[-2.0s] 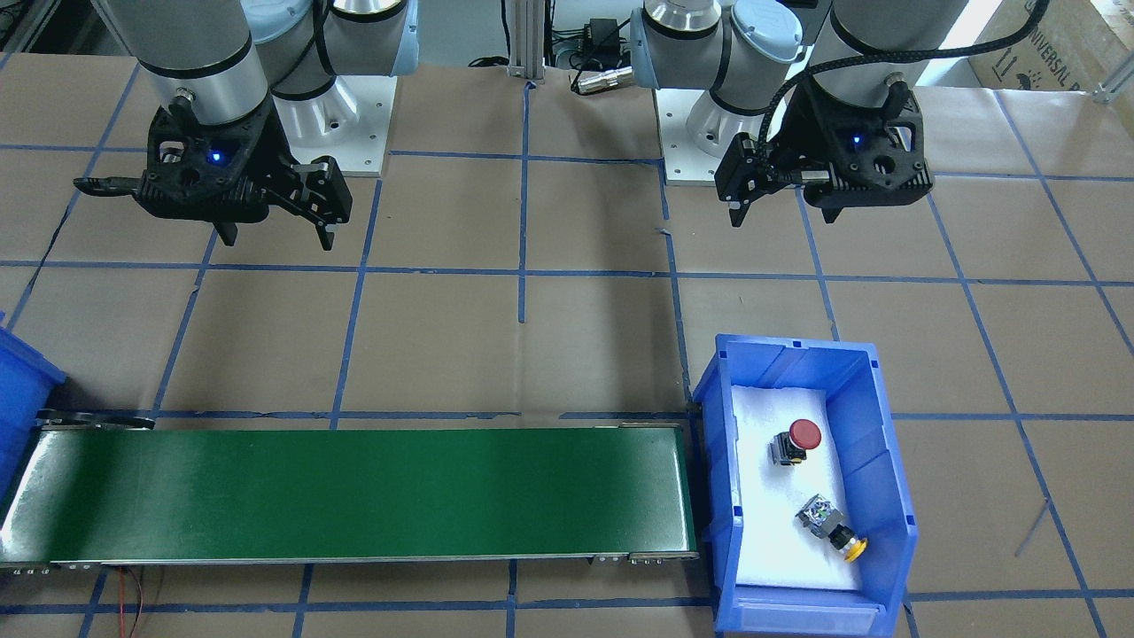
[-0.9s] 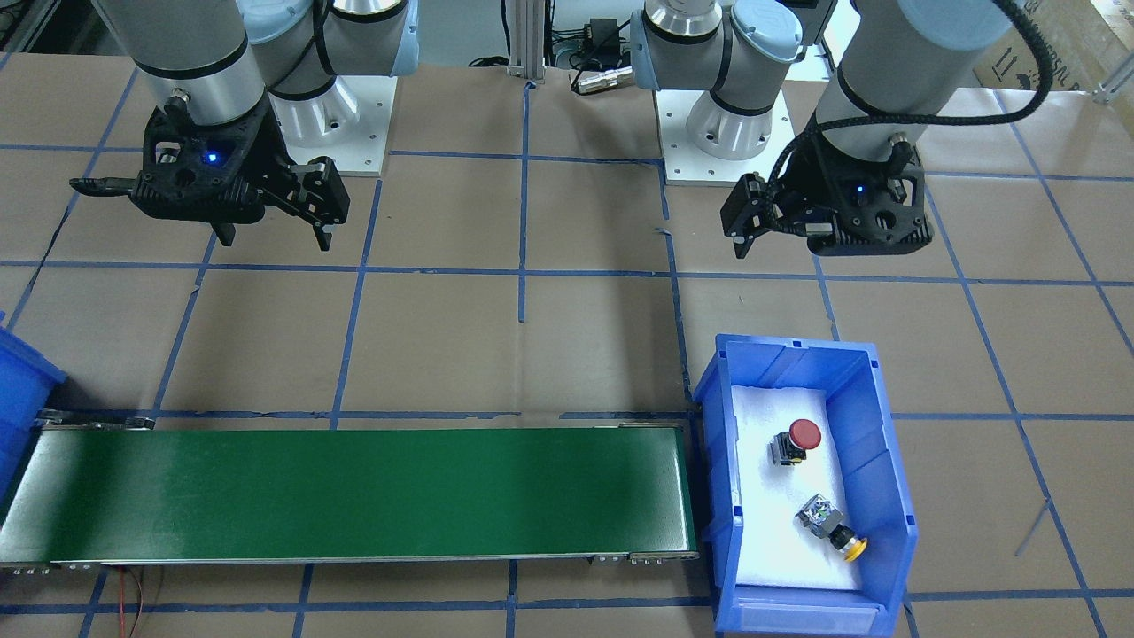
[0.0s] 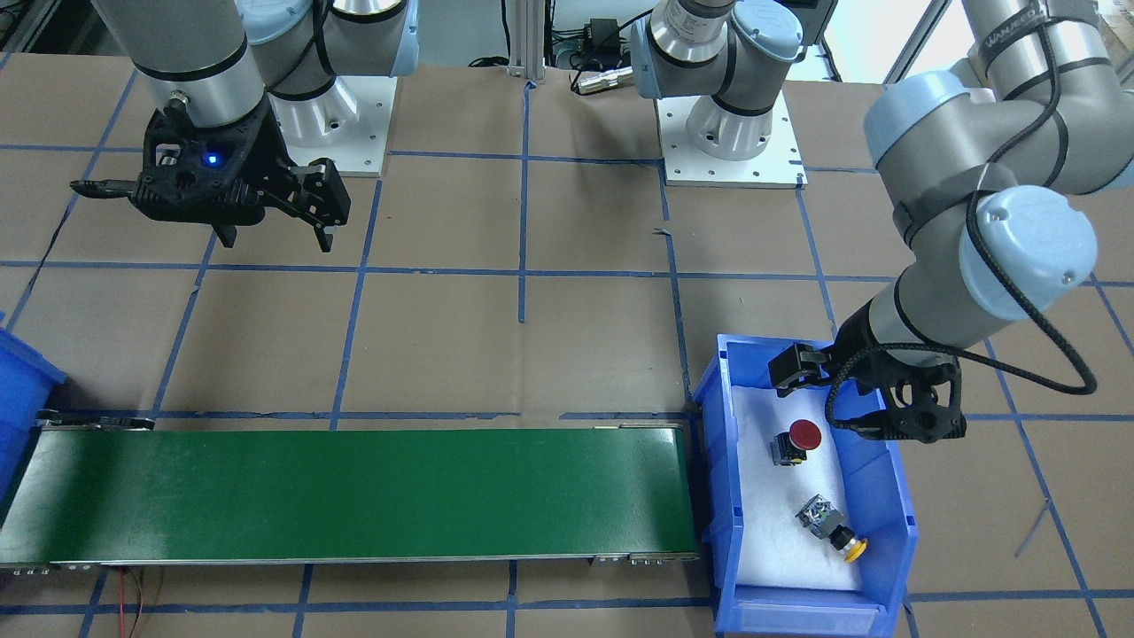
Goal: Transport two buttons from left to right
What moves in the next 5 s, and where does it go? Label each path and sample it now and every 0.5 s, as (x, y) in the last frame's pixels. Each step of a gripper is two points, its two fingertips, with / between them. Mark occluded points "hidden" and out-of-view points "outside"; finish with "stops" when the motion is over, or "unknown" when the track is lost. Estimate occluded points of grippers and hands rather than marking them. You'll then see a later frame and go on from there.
red push button: (796, 443) (796, 443) (796, 443) (796, 443) (784, 428) (771, 412) (725, 427) (676, 448) (627, 468) stops
robot's left gripper: (853, 389)/(780, 391) (841, 431)/(772, 432) (823, 435)/(759, 436) (800, 433)/(771, 433) (818, 440)/(793, 441) (785, 401)/(760, 403) (677, 382)/(650, 384) (640, 428)/(613, 429) (639, 454)/(612, 456) stops

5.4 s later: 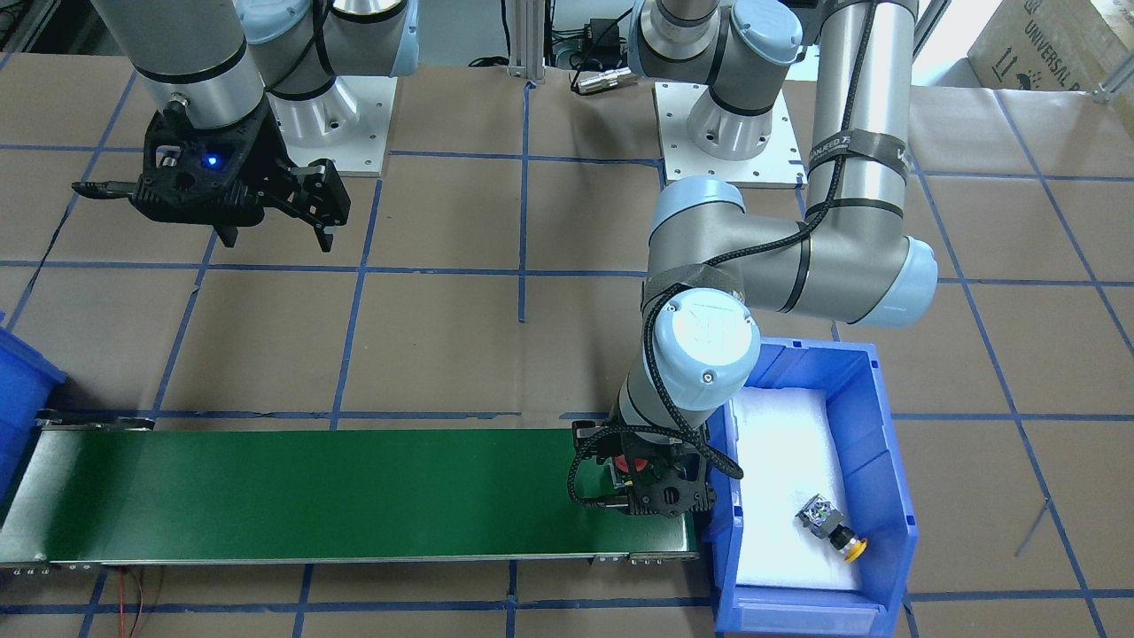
red push button: (627, 468) (617, 467) (606, 466) (594, 466) (583, 466) (574, 466) (565, 466) (550, 466) (537, 466) (525, 466) (513, 466)
robot's left gripper: (645, 452)/(605, 455) (666, 443)/(592, 448) (713, 395)/(636, 401) (780, 348)/(703, 352) (806, 367)/(730, 369) (815, 430)/(741, 430) (814, 465)/(744, 466) (820, 477)/(750, 483) (828, 486)/(760, 500) (822, 491)/(762, 510) (830, 485)/(773, 506)

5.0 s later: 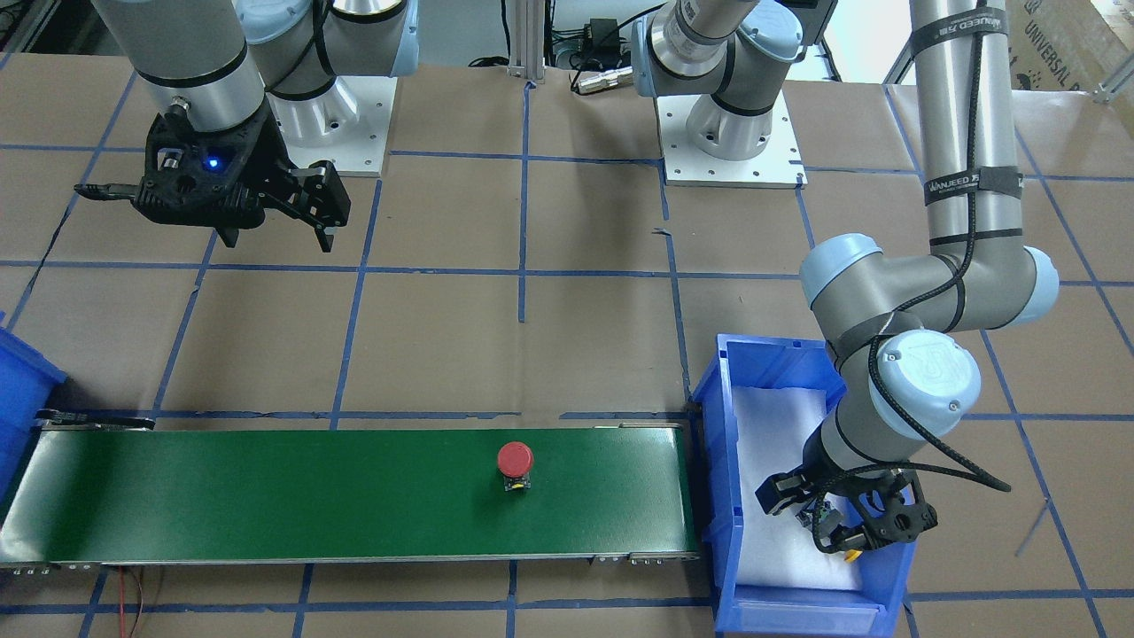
red push button: (514, 466) (503, 466) (492, 466) (483, 466) (473, 466) (463, 466) (452, 467) (442, 468) (428, 468) (413, 468) (405, 468)
yellow push button: (831, 528) (831, 528) (831, 528) (828, 528) (826, 527) (826, 527) (826, 527) (826, 528) (809, 487) (776, 426) (711, 407)
robot's left gripper: (830, 485)/(773, 506) (836, 487)/(779, 509) (834, 500)/(781, 522) (830, 502)/(794, 518) (827, 501)/(797, 515) (843, 500)/(788, 525) (831, 499)/(783, 522) (819, 503)/(793, 515) (818, 457)/(791, 469) (764, 389)/(732, 395) (693, 361)/(659, 360)

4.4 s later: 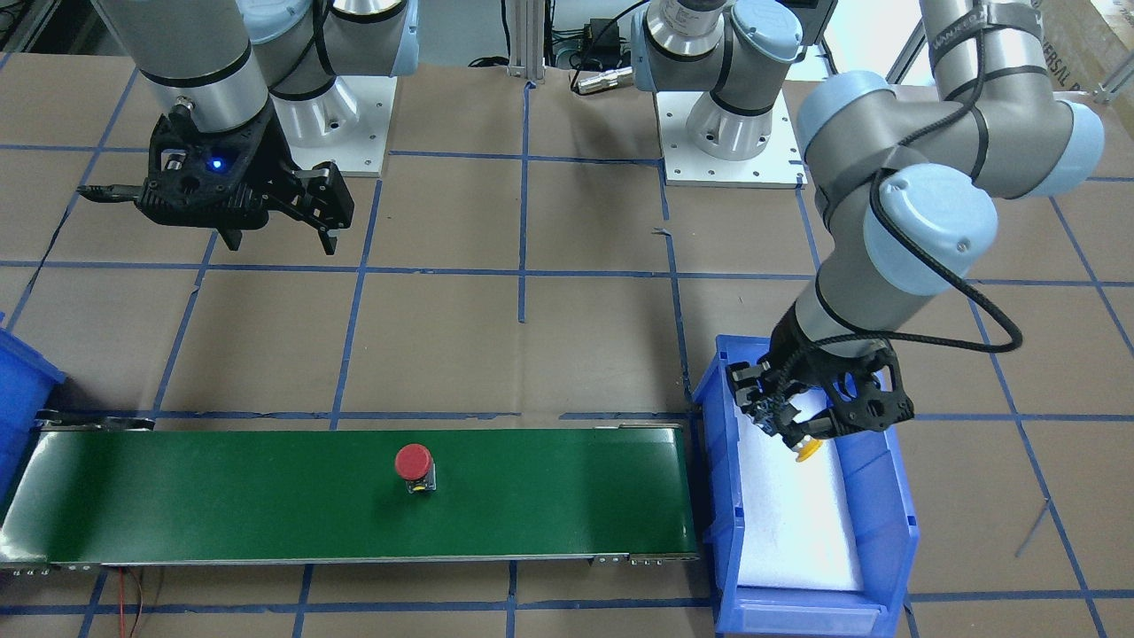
red push button: (415, 468) (406, 468) (397, 468) (384, 468) (372, 468) (361, 469) (350, 470) (325, 463) (270, 440) (75, 373) hidden
yellow push button: (787, 429) (722, 410) (670, 411) (647, 459) (630, 492) (626, 489) (622, 486) (611, 485) (601, 484) (591, 484) (581, 484)
robot's left gripper: (777, 400)/(747, 408) (704, 361)/(670, 362) (662, 398)/(628, 392) (648, 448)/(617, 437) (639, 469)/(609, 457) (637, 460)/(607, 448) (641, 461)/(602, 444) (671, 439)/(600, 411) (765, 308)/(684, 287) (822, 203)/(737, 188) (824, 196)/(738, 180)
robot's right gripper: (330, 250)/(243, 246) (331, 249)/(244, 245) (336, 259)/(248, 255) (353, 349)/(265, 347) (373, 422)/(292, 422) (377, 470)/(298, 469) (379, 474)/(302, 474) (358, 458)/(318, 457) (298, 431)/(261, 429) (81, 354)/(40, 353) outside

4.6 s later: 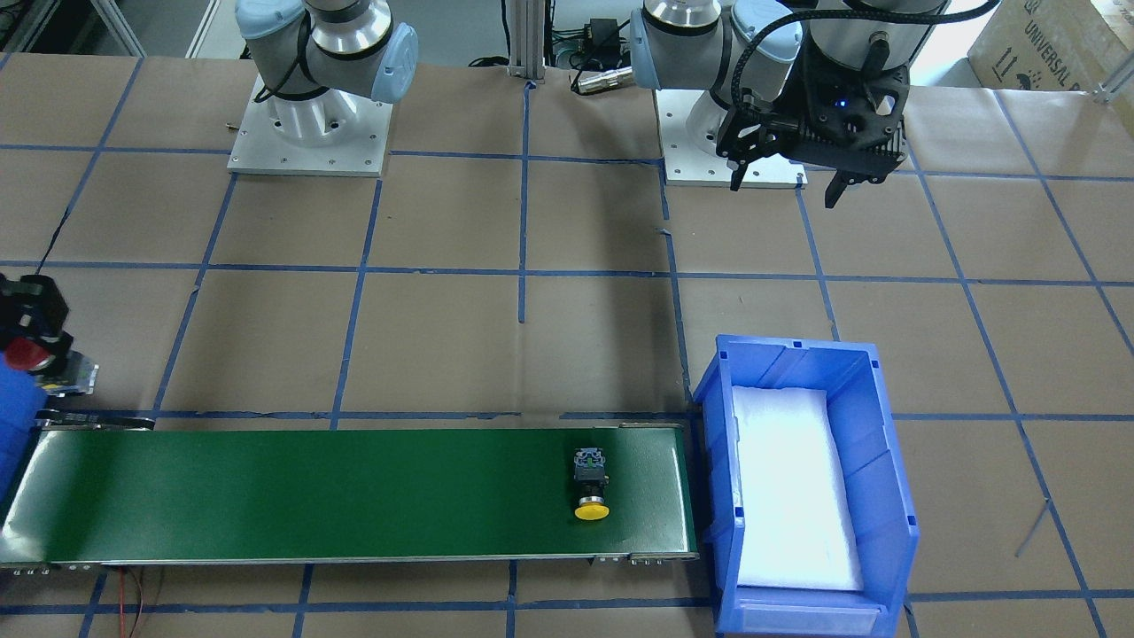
yellow push button: (590, 484) (580, 484) (570, 484) (559, 484) (550, 484) (540, 484) (530, 484) (521, 484) (511, 484) (499, 484) (489, 484)
robot's left gripper: (823, 201)/(737, 186) (825, 195)/(738, 180) (844, 207)/(757, 199) (816, 204)/(731, 204) stops
robot's right gripper: (56, 350)/(14, 350) outside outside outside outside outside outside (29, 305)/outside (212, 277)/(110, 274) (273, 269)/(174, 266) (277, 266)/(178, 264)

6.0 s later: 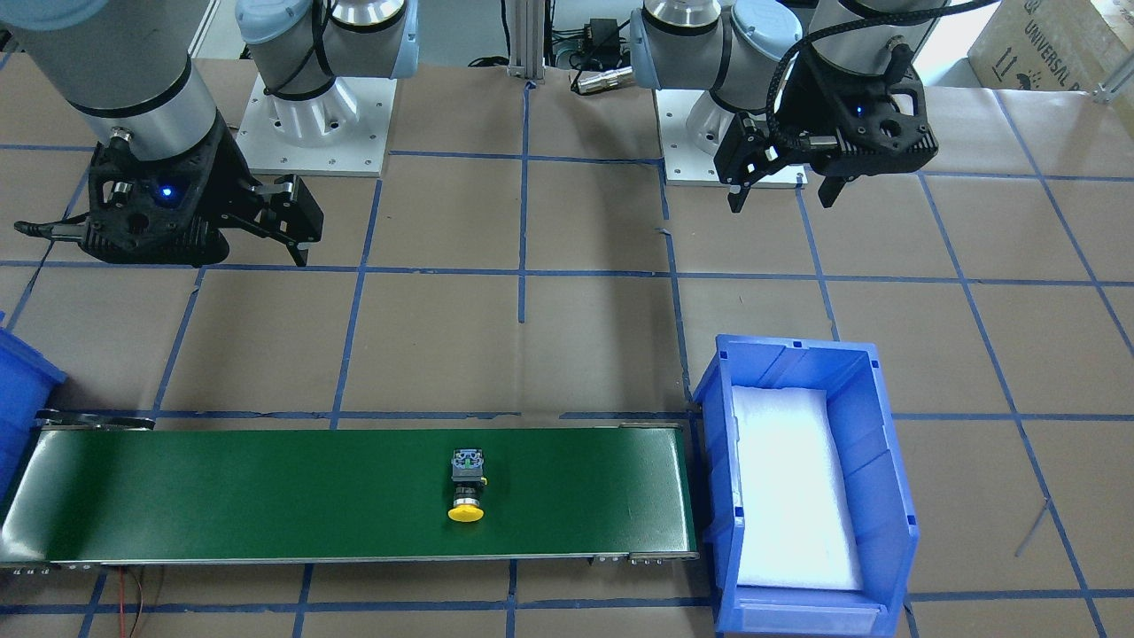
yellow push button: (468, 486) (456, 486) (444, 486) (432, 486) (421, 486) (410, 486) (399, 486) (389, 486) (379, 486) (367, 486) (356, 487)
robot's right gripper: (302, 261)/(207, 261) (305, 265)/(212, 265) (312, 304)/(219, 304) (329, 325)/(237, 326) (324, 317)/(232, 318) (318, 306)/(227, 306) (324, 303)/(233, 303) (336, 316)/(248, 317) (350, 376)/(264, 378) (373, 419)/(289, 423) (382, 463)/(304, 466)

